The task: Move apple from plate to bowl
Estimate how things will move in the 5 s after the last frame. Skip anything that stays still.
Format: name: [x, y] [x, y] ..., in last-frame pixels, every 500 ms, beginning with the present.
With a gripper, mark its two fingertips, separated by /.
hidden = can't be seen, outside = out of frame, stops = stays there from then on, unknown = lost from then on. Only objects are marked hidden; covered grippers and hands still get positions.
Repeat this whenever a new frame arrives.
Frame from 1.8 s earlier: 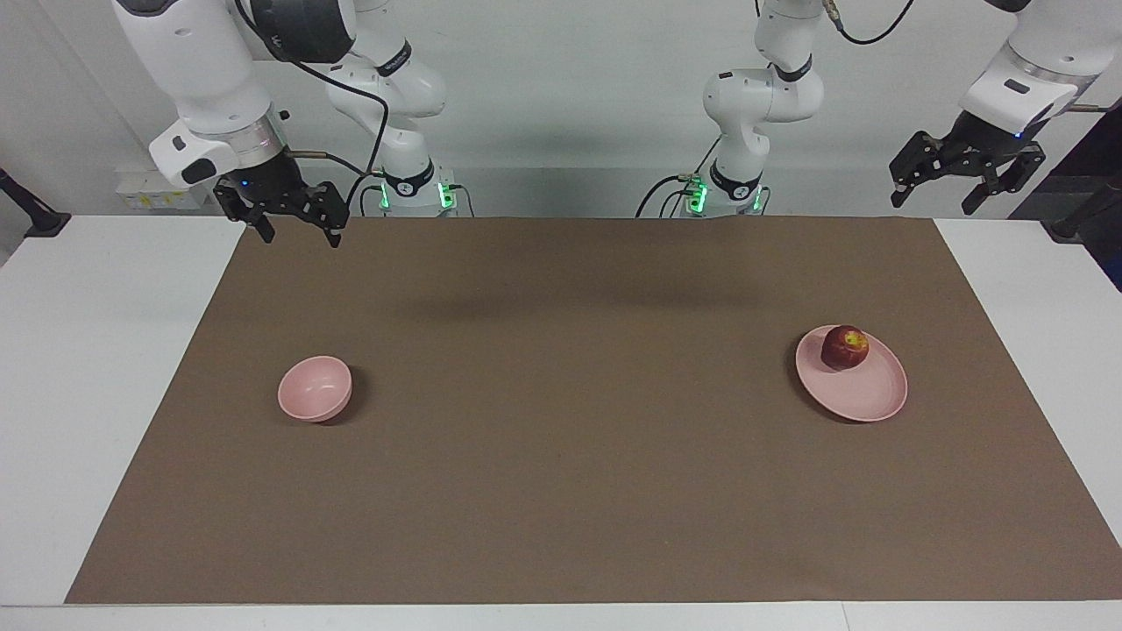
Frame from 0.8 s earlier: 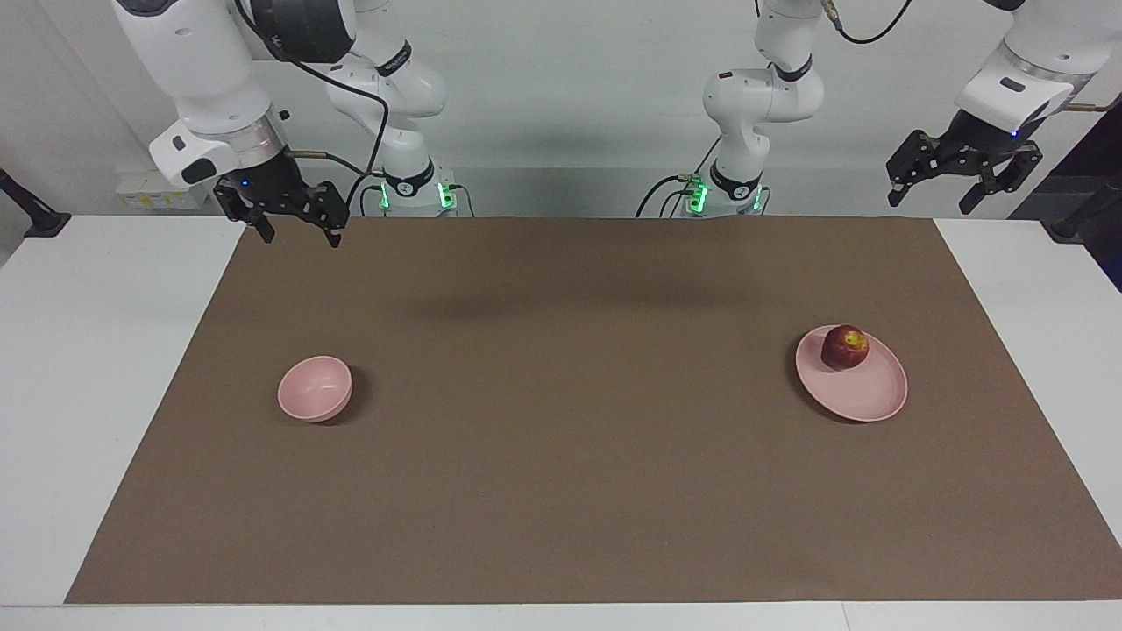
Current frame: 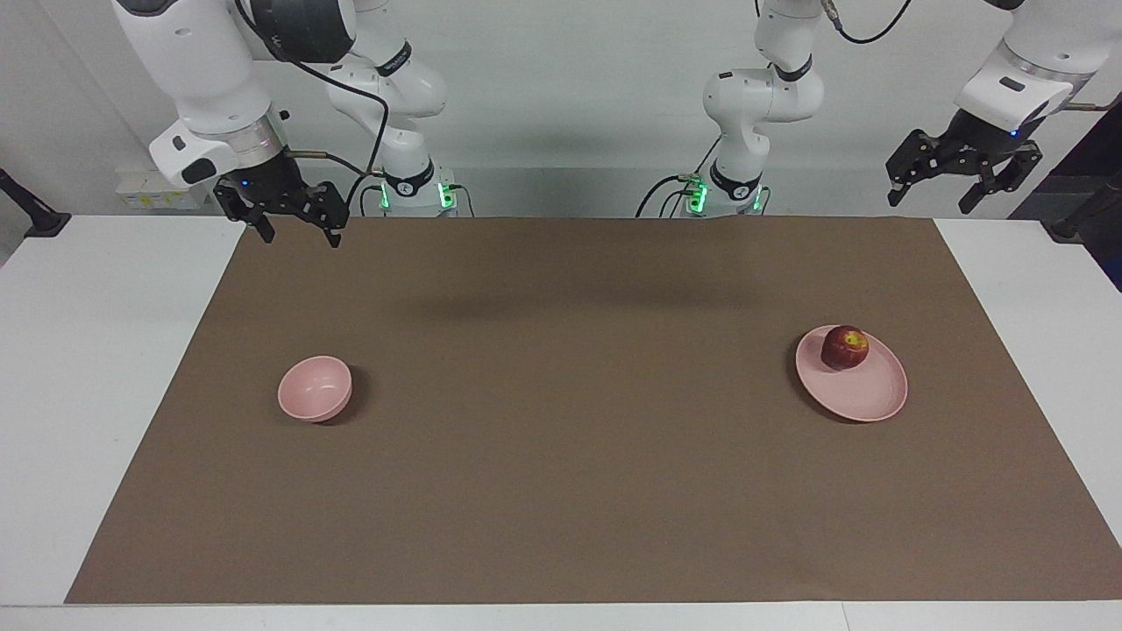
red apple: [845, 347] [845, 347] [845, 347] [845, 347] [845, 347] [846, 348] [848, 349] [852, 351] [842, 337] [810, 318] [710, 299]
robot's left gripper: [896, 201]/[963, 207] [896, 201]/[963, 207] [889, 216]/[955, 222] [855, 280]/[913, 286] [833, 315]/[885, 322] [825, 345]/[874, 350] [827, 353]/[872, 357] [832, 355]/[871, 358] [818, 330]/[860, 337] [745, 311]/[779, 322] [685, 295]/[710, 309]
robot's right gripper: [272, 236]/[334, 241] [272, 236]/[334, 241] [272, 236]/[334, 241] [272, 236]/[334, 241] [272, 236]/[334, 241] [260, 236]/[321, 242] [249, 234]/[310, 242] [300, 243]/[352, 255] [382, 252]/[419, 273] [454, 264]/[476, 296] [509, 274]/[518, 313]

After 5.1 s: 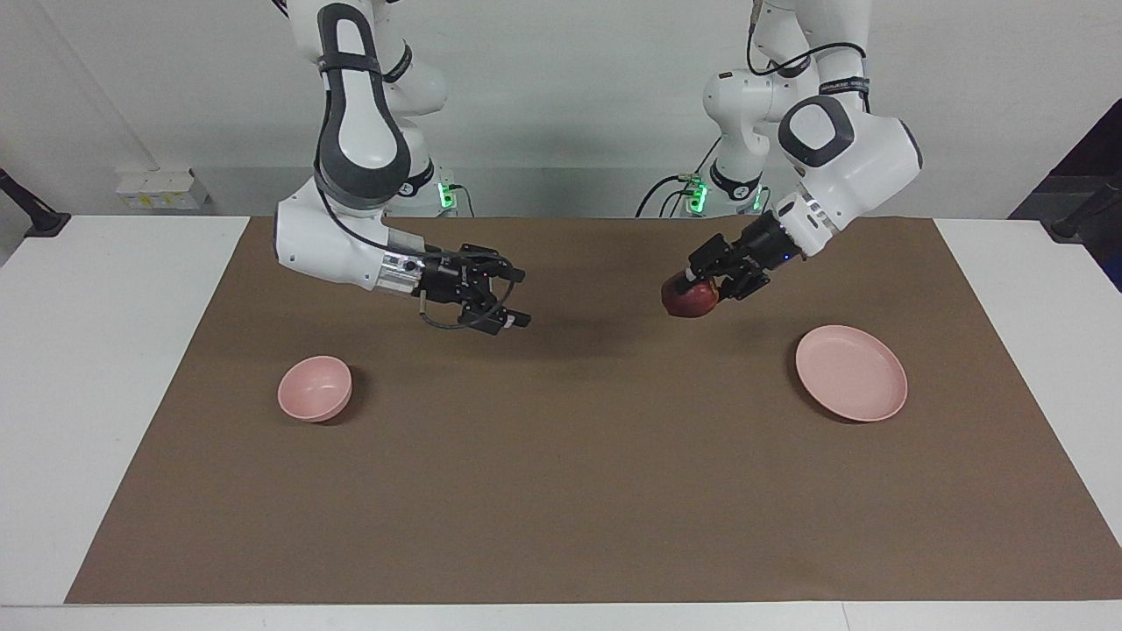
red apple: [689, 294] [672, 288] [628, 275] [628, 275] [628, 275] [631, 275] [628, 276] [598, 292] [503, 345] [437, 364] [353, 384]
robot's left gripper: [676, 290]/[699, 305] [628, 274]/[647, 292] [619, 270]/[639, 289] [617, 269]/[637, 288] [620, 270]/[640, 288] [620, 269]/[639, 288] [616, 264]/[639, 285] [630, 270]/[653, 291] [690, 297]/[728, 311] [789, 308]/[839, 314] [858, 253]/[921, 261]
robot's right gripper: [522, 279]/[528, 319] [584, 293]/[583, 336] [606, 274]/[610, 317] [613, 265]/[618, 308] [629, 255]/[634, 292] [629, 255]/[634, 291] [625, 258]/[631, 292] [579, 290]/[584, 323] [506, 329]/[513, 358] [437, 349]/[455, 375] [346, 371]/[374, 392]

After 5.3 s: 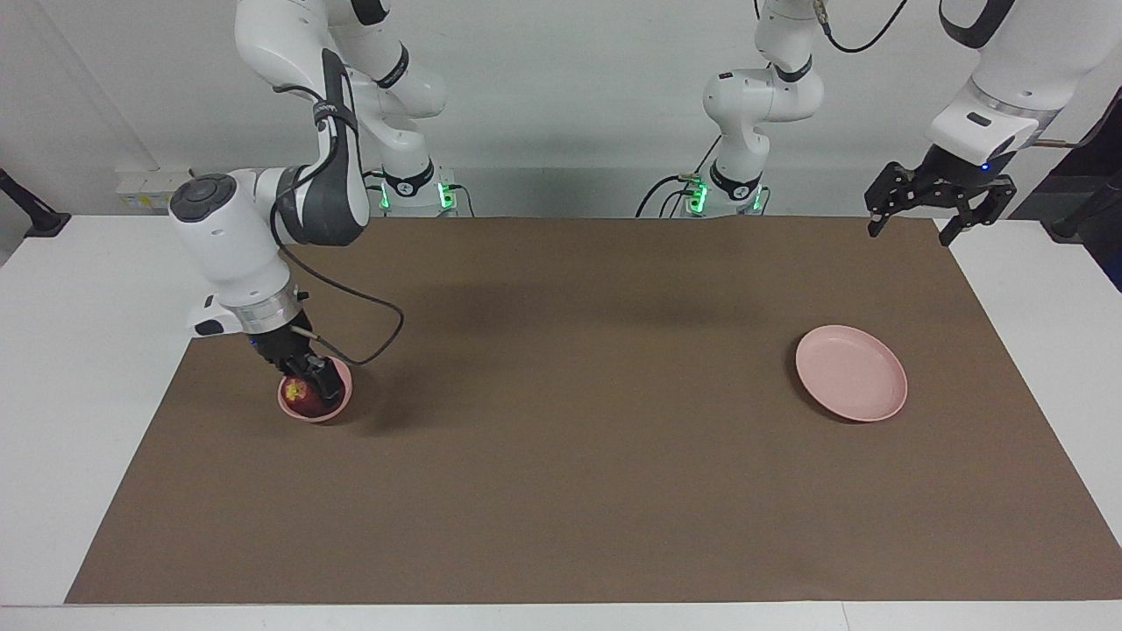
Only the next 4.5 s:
robot's left gripper: [875, 233]/[941, 241] [885, 219]/[953, 227] [886, 211]/[953, 218] stops
robot's right gripper: [305, 381]/[337, 400] [288, 387]/[323, 404] [295, 383]/[330, 399] [290, 373]/[331, 392] [283, 351]/[328, 370] [264, 326]/[321, 334] [266, 260]/[326, 265] [263, 234]/[323, 240] [261, 218]/[323, 224] [261, 223]/[323, 227]

